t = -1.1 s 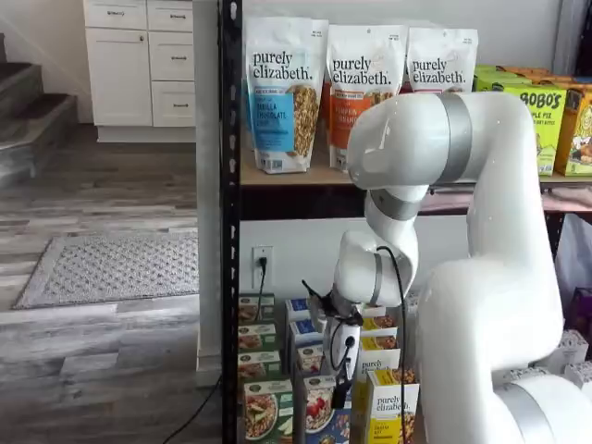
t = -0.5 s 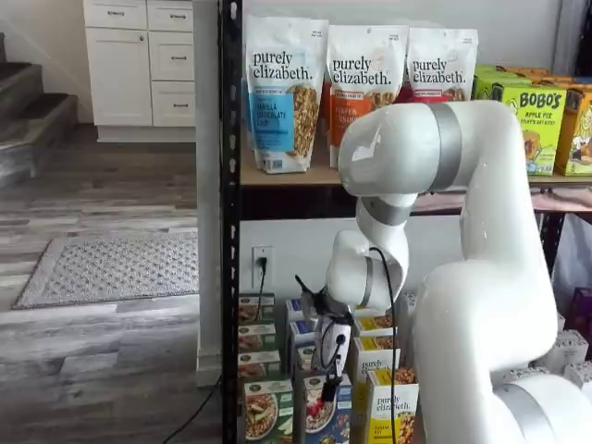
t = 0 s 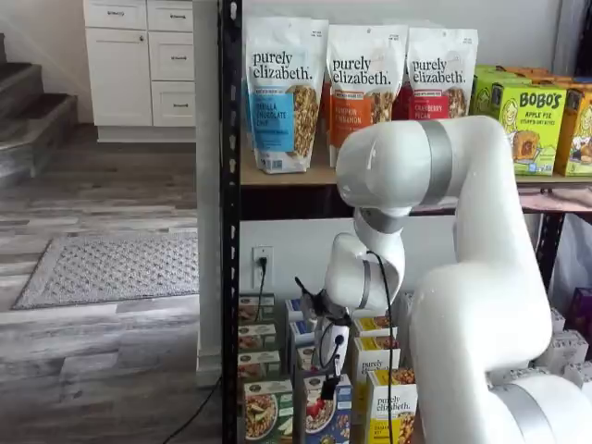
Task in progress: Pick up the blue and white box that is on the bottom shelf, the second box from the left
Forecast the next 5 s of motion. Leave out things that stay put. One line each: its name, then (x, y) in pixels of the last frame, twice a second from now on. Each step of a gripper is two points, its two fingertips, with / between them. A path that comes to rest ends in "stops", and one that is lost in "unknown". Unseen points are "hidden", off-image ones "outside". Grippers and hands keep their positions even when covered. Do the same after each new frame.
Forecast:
blue and white cereal box: (326, 413) (326, 413) (326, 413) (326, 413) (326, 413) (326, 414) (327, 416) (328, 418) (329, 419) (330, 422) (332, 425)
robot gripper: (327, 399)/(325, 386) (326, 400)/(324, 387) (326, 402)/(325, 389) (327, 404)/(325, 390) (329, 408)/(326, 394) (329, 412)/(327, 399) (329, 413)/(327, 403) (328, 413)/(327, 405) stops

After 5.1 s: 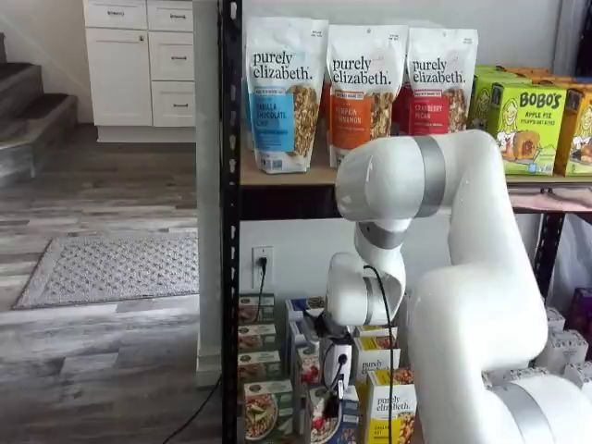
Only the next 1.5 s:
blue and white cereal box: (332, 425) (336, 427) (337, 416) (339, 401)
robot gripper: (330, 416)/(328, 409) (335, 418)/(333, 411) (336, 407)/(334, 400) (339, 391)/(337, 385)

